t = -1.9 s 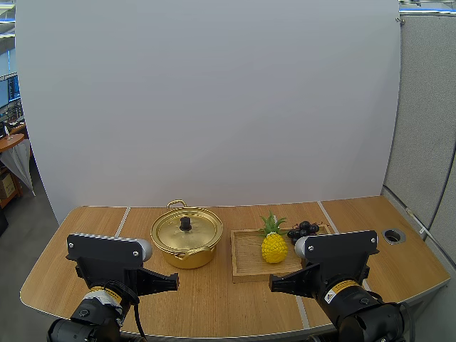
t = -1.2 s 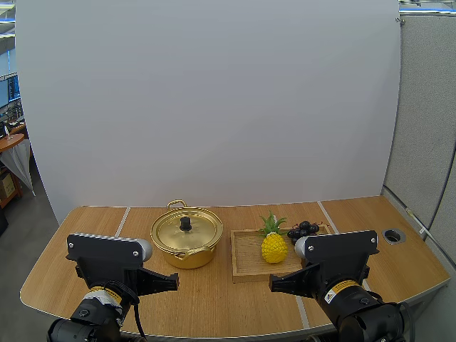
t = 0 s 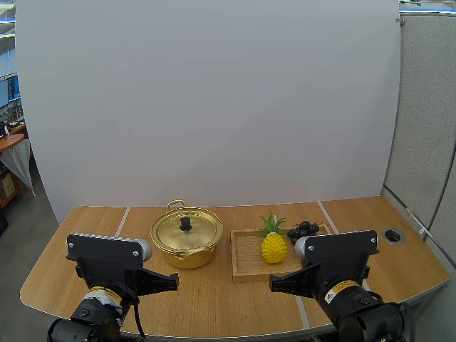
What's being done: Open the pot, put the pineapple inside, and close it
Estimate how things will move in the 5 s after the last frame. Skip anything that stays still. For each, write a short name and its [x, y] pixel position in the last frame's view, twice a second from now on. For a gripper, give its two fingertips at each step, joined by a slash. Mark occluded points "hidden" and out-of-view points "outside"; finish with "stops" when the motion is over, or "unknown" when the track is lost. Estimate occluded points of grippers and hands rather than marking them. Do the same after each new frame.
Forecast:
robot's left gripper: [140, 252]/[140, 252] [140, 252]/[140, 252] [140, 252]/[140, 252] [140, 252]/[140, 252] [140, 252]/[140, 252] [135, 232]/[135, 232] [111, 166]/[111, 166] [114, 178]/[114, 178] [135, 181]/[135, 181] [129, 191]/[163, 196] [160, 189]/[186, 204]
robot's right gripper: [308, 264]/[308, 264] [308, 264]/[308, 264] [308, 264]/[308, 264] [308, 264]/[308, 264] [308, 264]/[308, 264] [308, 264]/[308, 264] [312, 237]/[312, 237] [323, 194]/[323, 194] [311, 208]/[311, 208] [288, 208]/[328, 206] [287, 203]/[328, 201]

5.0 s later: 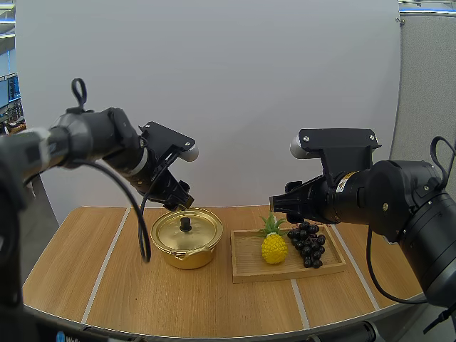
gold pot lid with black knob: [187, 229] [187, 229] [187, 229] [185, 225] [182, 220] [171, 166] [154, 80] [138, 0] stops
robot's left gripper: [160, 189]/[186, 204] [179, 206]/[200, 219] [180, 213]/[201, 226] [183, 218]/[197, 227] [185, 219]/[192, 224] [179, 145]/[187, 151] outside/[161, 4] outside stops
robot's right gripper: [287, 203]/[328, 201] [287, 203]/[328, 201] [287, 203]/[328, 201] [287, 203]/[328, 201] [287, 203]/[328, 201] [287, 203]/[328, 201] [285, 202]/[325, 201] [278, 211]/[317, 211] [261, 231]/[296, 232] [256, 226]/[288, 228] [256, 233]/[286, 235]

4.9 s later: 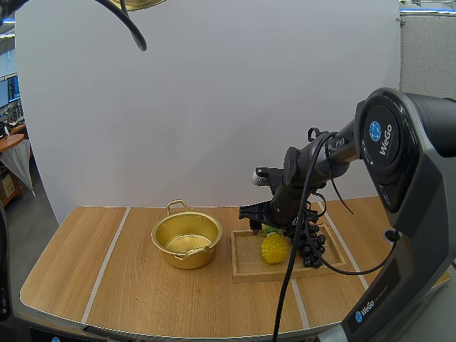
yellow toy pineapple: [274, 241] [274, 241] [274, 241] [273, 241] [271, 223] [243, 193] [196, 200] [187, 223] [188, 235] [189, 239] [190, 240]
robot's right gripper: [255, 233]/[285, 235] [258, 233]/[288, 235] [258, 249]/[288, 250] [260, 251]/[285, 252] [260, 247]/[286, 248] [222, 193]/[249, 189] [180, 216]/[205, 209] [175, 236]/[200, 229] [178, 249]/[201, 240] [177, 251]/[204, 242] [174, 229]/[203, 220]

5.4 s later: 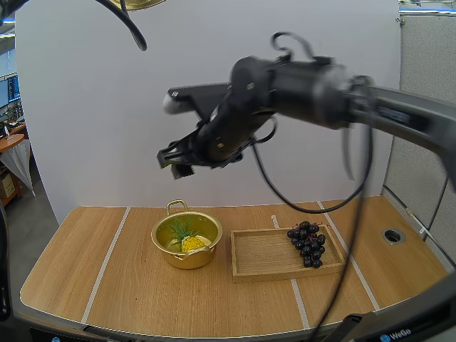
gold pot lid with black knob: [135, 0] [135, 0] [135, 0] [135, 0] [145, 19] [160, 105] [171, 168] [178, 205] [186, 219] [187, 224] [187, 227]
robot's left gripper: outside outside outside outside [142, 3]/[154, 7] [163, 104]/[172, 111] [174, 169]/[182, 175] [184, 198]/[190, 204] [190, 210]/[196, 216] [190, 217]/[196, 222] [191, 218]/[197, 224]
robot's right gripper: [179, 171]/[213, 163] [233, 172]/[238, 170] [239, 167]/[239, 167] stops

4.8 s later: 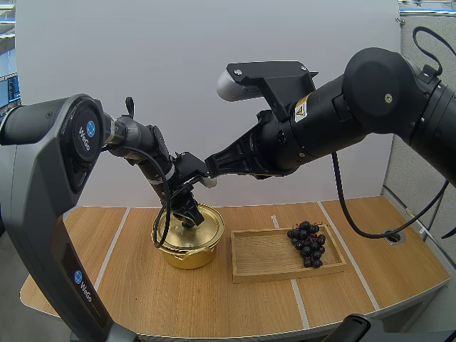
robot's left gripper: [191, 217]/[197, 223] [187, 220]/[203, 234] [177, 166]/[195, 184] [132, 6]/[165, 33] outside [60, 3]/[60, 3] [58, 57]/[58, 57] [95, 119]/[95, 119] [115, 164]/[115, 164] [135, 217]/[135, 217] [144, 249]/[144, 249]
robot's right gripper: [239, 167]/[239, 167] [239, 167]/[239, 167] [239, 167]/[239, 167] [239, 167]/[239, 167] [254, 152]/[254, 152] [315, 107]/[315, 107] [366, 58]/[366, 58] [372, 76]/[372, 76] [336, 158]/[336, 158] [319, 230]/[319, 230] [316, 252]/[316, 252]

